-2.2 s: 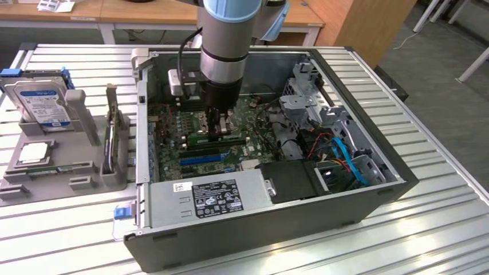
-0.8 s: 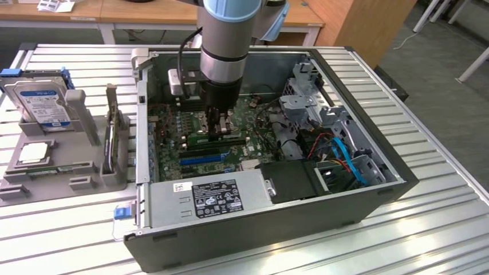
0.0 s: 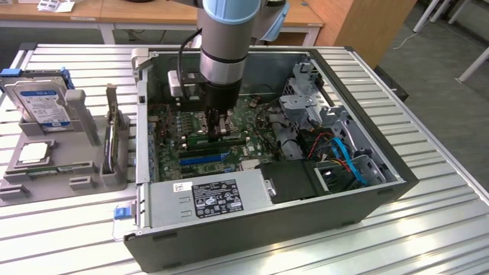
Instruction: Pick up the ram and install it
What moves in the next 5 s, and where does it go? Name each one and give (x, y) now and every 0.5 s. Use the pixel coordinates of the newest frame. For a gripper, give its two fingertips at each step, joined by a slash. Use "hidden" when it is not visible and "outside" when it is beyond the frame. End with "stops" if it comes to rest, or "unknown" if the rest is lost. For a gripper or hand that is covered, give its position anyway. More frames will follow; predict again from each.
black robot gripper: (213, 141)/(213, 138) (213, 142)/(213, 139) (213, 141)/(213, 138) (214, 137)/(214, 132) (215, 132)/(215, 126) (216, 128)/(216, 120) (218, 123)/(217, 114) (218, 118)/(218, 110) stops

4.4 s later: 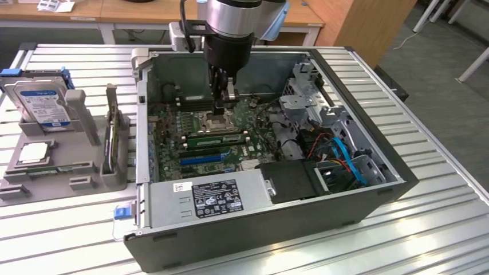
black robot gripper: (219, 115)/(219, 112) (219, 114)/(219, 112) (219, 114)/(219, 112) (222, 114)/(222, 112) (228, 115)/(228, 112) (235, 115)/(234, 113) (237, 117)/(236, 115) (237, 121)/(236, 118) (240, 124)/(239, 122) (242, 127)/(241, 125) (243, 131)/(242, 128)

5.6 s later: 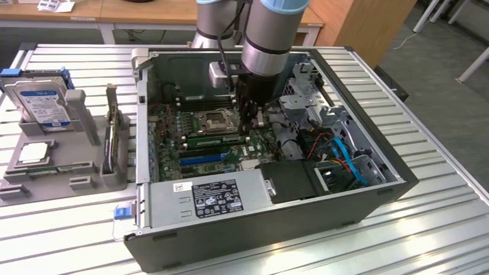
black robot gripper: (244, 134)/(244, 132) (244, 135)/(243, 133) (243, 135)/(242, 133) (242, 136)/(242, 134) (240, 135)/(239, 133) (236, 134)/(235, 132) (226, 135)/(226, 133) (217, 136)/(217, 134) (208, 137)/(207, 135) (198, 138)/(198, 136) (197, 138)/(197, 136)

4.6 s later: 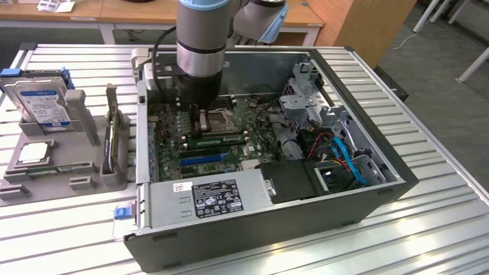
black robot gripper: (196, 138)/(196, 136) (198, 138)/(198, 136) (199, 138)/(199, 136) (208, 137)/(208, 135) (217, 136)/(217, 134) (223, 133)/(223, 131) (228, 128)/(228, 126) (230, 120)/(230, 118) (233, 112)/(232, 110) (236, 104)/(235, 102) (239, 97)/(238, 95)

